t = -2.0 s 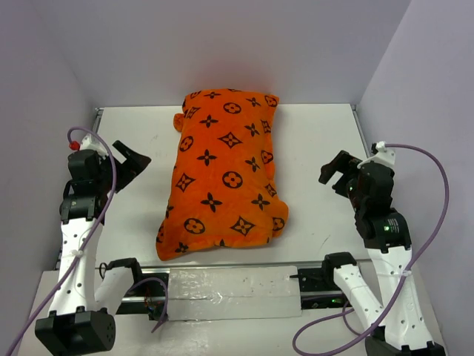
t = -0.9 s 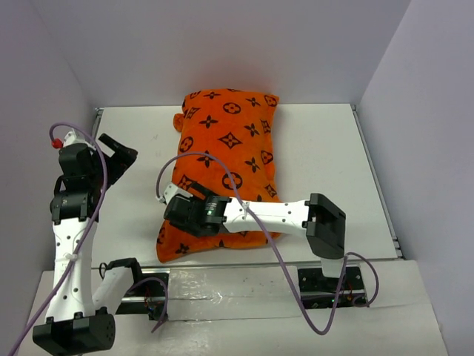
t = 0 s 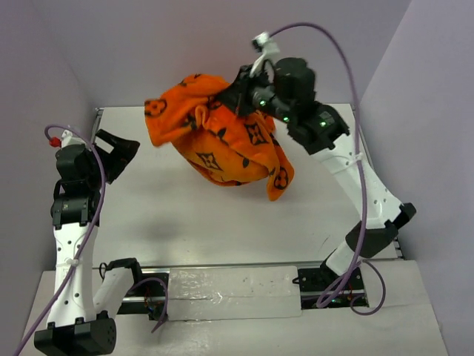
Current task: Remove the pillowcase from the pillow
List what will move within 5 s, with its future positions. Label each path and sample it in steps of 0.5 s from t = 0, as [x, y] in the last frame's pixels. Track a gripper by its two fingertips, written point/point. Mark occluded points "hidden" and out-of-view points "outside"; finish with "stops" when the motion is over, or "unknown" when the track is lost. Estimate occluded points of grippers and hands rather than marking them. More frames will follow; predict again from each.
orange patterned pillowcase: [224, 135] [261, 134] [274, 123] [281, 115] [252, 142] [208, 182] [203, 187] [200, 188] [194, 189] stops
robot's left gripper: [123, 161]/[138, 142] [144, 146]/[158, 132] [199, 132]/[211, 125] [229, 116]/[229, 116] [174, 68]/[174, 68] [152, 131]/[172, 121] [192, 151]/[214, 150] [218, 187]/[221, 188] [206, 183]/[206, 183] [198, 183]/[200, 182] [193, 180]/[193, 180]
robot's right gripper: [217, 96]/[217, 96] [305, 108]/[305, 108] [322, 106]/[322, 107] [324, 107]/[324, 107] [316, 122]/[316, 122] [311, 157]/[329, 174] [298, 161]/[323, 171] [271, 176]/[298, 177] [237, 190]/[263, 180] [216, 186]/[228, 179] [244, 180]/[244, 180]

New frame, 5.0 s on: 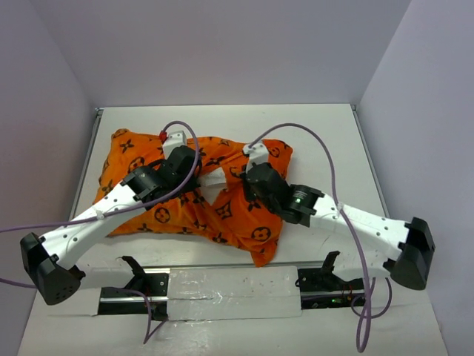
orange patterned pillowcase: [194, 189] [207, 183] [199, 170] [179, 160] [178, 160] [189, 164] [194, 165] [198, 166] [199, 165] [196, 156] [193, 153]
white pillow: [197, 186] [211, 179] [204, 165] [186, 155] [185, 155] [194, 160] [198, 162] hidden hidden [201, 150] [198, 146]
robot's left gripper: [193, 180]/[193, 180] [193, 169]/[193, 169] [191, 154]/[191, 154] [154, 141]/[176, 131] [212, 154]/[238, 154] [213, 176]/[238, 176] [222, 179]/[247, 181] [234, 181]/[258, 186] [245, 183]/[245, 183] [227, 153]/[227, 153] [220, 144]/[220, 144]
robot's right gripper: [244, 180]/[244, 180] [292, 185]/[292, 185] [300, 176]/[300, 176] [258, 162]/[258, 162] [260, 164]/[260, 164] [275, 167]/[275, 167] [277, 166]/[277, 166] [277, 166]/[277, 166] [283, 167]/[283, 167] [284, 167]/[284, 167] [274, 173]/[275, 174]

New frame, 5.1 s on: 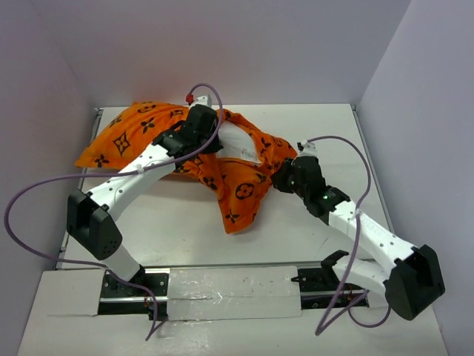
orange patterned pillowcase: [193, 153] [187, 143] [188, 136] [188, 130] [176, 130] [171, 138] [169, 151] [170, 147] [168, 166] [166, 172] [164, 178]
white pillow: [197, 145] [192, 137] [191, 131] [189, 125] [176, 125] [175, 135] [172, 147] [175, 146] [179, 158] [179, 164] [179, 169]
robot's left gripper: [219, 143]/[219, 143] [219, 134]/[219, 134] [218, 128]/[218, 128] [197, 109]/[197, 109] [167, 110]/[167, 110] [181, 128]/[181, 128] [182, 135]/[182, 135] [185, 145]/[185, 145] [179, 151]/[179, 151] [169, 156]/[169, 156] [184, 149]/[184, 149]
robot's right gripper: [272, 177]/[277, 178] [252, 181]/[274, 180] [254, 163]/[261, 163] [279, 154]/[279, 154] [269, 149]/[269, 149] [262, 162]/[265, 162] [246, 166]/[266, 161] [240, 155]/[247, 154] [262, 145]/[262, 145] [259, 155]/[259, 155] [259, 188]/[259, 188]

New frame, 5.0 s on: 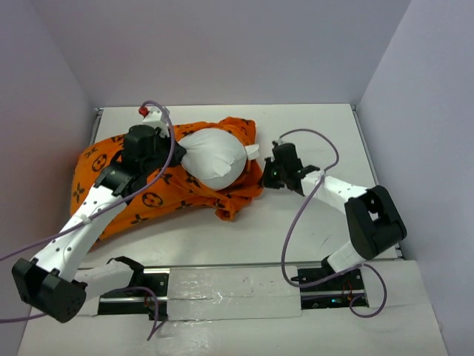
orange patterned pillowcase: [164, 177] [160, 184] [153, 184] [150, 181] [147, 177] [154, 173] [153, 173] [153, 172] [176, 150] [205, 140] [188, 151]
white pillow: [179, 168] [177, 186] [173, 190] [167, 186] [158, 179] [152, 174] [150, 175] [148, 175] [171, 158] [193, 149] [211, 134]
robot's left gripper: [184, 149]/[184, 149] [185, 128]/[209, 132] [233, 177]/[258, 186] [215, 189]/[237, 199] [216, 174]/[216, 174] [201, 158]/[201, 158] [197, 159]/[197, 159] [193, 159]/[193, 159] [192, 157]/[192, 157] [180, 147]/[180, 147] [213, 115]/[213, 115]
robot's right gripper: [260, 183]/[260, 183] [252, 211]/[257, 211] [285, 181]/[307, 192] [289, 177]/[310, 189] [278, 168]/[298, 177] [254, 122]/[265, 129] [233, 124]/[241, 132] [250, 117]/[250, 117] [289, 108]/[289, 108] [302, 116]/[302, 116] [298, 135]/[318, 146]

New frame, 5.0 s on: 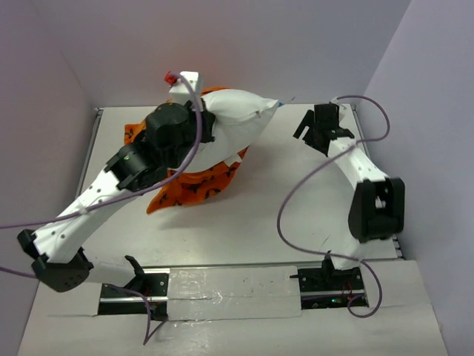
orange patterned pillowcase: [187, 151] [192, 145] [207, 153] [203, 151] [203, 152] [203, 149] [197, 143] [193, 140] [191, 137] [201, 139] [227, 146]
white pillow: [212, 133] [230, 162] [238, 178] [231, 182] [231, 182] [231, 177] [227, 161] [226, 151] [227, 143] [240, 145] [268, 153]
robot's left gripper: [213, 115]/[213, 115] [253, 138]/[275, 149] [202, 111]/[227, 112] [151, 114]/[174, 113] [166, 129]/[185, 131] [167, 129]/[186, 129] [150, 165]/[166, 150] [170, 186]/[177, 170] [181, 162]/[181, 160] [158, 145]/[158, 145] [138, 139]/[138, 139]
robot's right gripper: [298, 135]/[318, 146] [308, 154]/[326, 170] [294, 181]/[310, 197] [275, 195]/[293, 206] [261, 202]/[283, 204] [245, 199]/[250, 198] [249, 156]/[249, 156] [243, 141]/[243, 141] [245, 138]/[245, 138] [268, 148]/[268, 148] [326, 146]/[327, 146]

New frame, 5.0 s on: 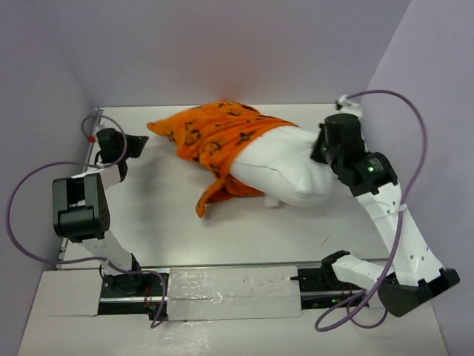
orange patterned pillowcase: [222, 145] [279, 165] [265, 145] [265, 143] [264, 142] [248, 144] [221, 145] [217, 134] [208, 118] [210, 125] [203, 163]
white pillow: [262, 153] [333, 160] [309, 150] [309, 152] [307, 152] [296, 151] [281, 145] [287, 131] [285, 114] [287, 121] [253, 170]
robot's left gripper: [146, 137]/[146, 137] [108, 136]/[108, 136] [174, 123]/[191, 118] [190, 141]/[203, 129] [210, 134]/[213, 130] [164, 110]/[164, 110] [115, 124]/[115, 124] [97, 123]/[97, 123] [82, 121]/[82, 121] [79, 121]/[79, 121] [118, 113]/[129, 110]
robot's right gripper: [317, 145]/[318, 145] [369, 138]/[370, 138] [333, 143]/[333, 143] [338, 154]/[339, 154] [338, 153]/[339, 154] [338, 151]/[338, 151] [339, 151]/[340, 151] [356, 126]/[357, 126] [368, 93]/[369, 93] [370, 102]/[370, 102] [305, 169]/[306, 169]

